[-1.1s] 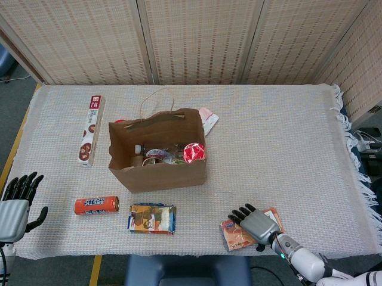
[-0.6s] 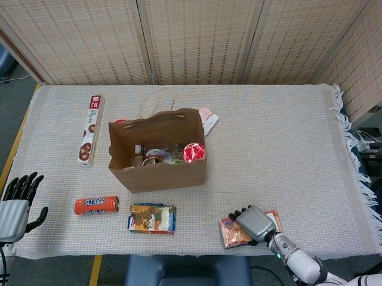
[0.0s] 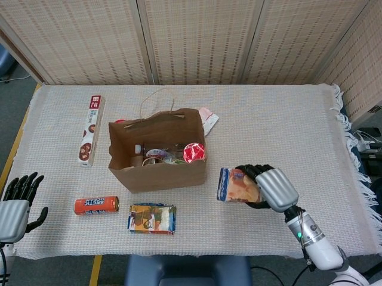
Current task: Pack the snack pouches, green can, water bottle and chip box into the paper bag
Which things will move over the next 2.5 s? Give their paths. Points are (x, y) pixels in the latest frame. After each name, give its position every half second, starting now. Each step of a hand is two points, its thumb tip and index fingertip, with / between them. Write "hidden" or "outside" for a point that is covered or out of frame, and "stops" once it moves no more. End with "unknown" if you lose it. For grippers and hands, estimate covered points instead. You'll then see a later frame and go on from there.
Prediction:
orange and blue snack pouch: (241, 185) (206, 133) (156, 113) (148, 137) (142, 166) (142, 166)
right hand: (245, 203)/(236, 168) (212, 157)/(207, 108) (164, 138)/(159, 90) (154, 151)/(146, 109) (159, 153)/(152, 105) (234, 164)/(237, 119)

